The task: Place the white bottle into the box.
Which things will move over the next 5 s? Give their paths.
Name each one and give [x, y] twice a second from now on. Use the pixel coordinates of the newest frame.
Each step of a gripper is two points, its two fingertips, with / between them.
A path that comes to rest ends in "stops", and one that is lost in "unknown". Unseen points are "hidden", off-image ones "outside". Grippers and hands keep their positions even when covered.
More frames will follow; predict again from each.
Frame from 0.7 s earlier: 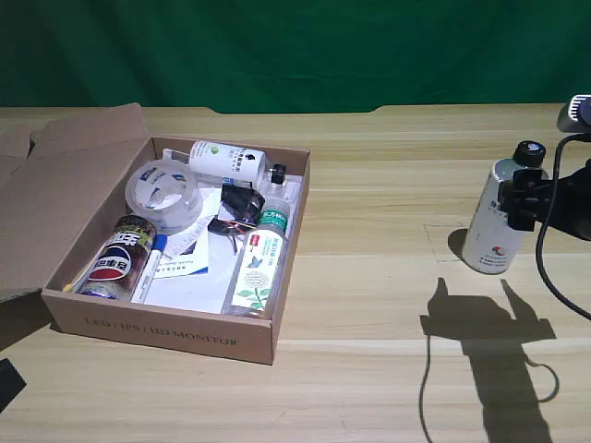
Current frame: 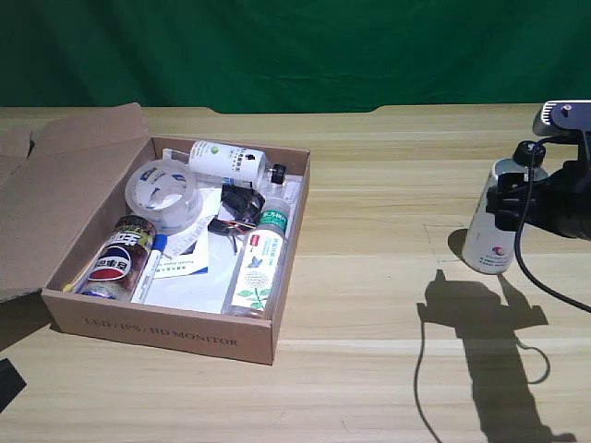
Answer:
white bottle with black cap: [501, 211] [504, 208] [501, 200] [500, 195] [457, 164] [297, 163] [197, 207] [181, 231] [180, 242] stops
black robot gripper: [488, 197]/[554, 196] [479, 181]/[546, 180] [467, 181]/[534, 178] [459, 184]/[525, 179] [424, 155]/[484, 147] [275, 159]/[324, 141] [174, 200]/[220, 176] [170, 194]/[207, 170] [238, 113]/[277, 85] [389, 51]/[426, 27] outside

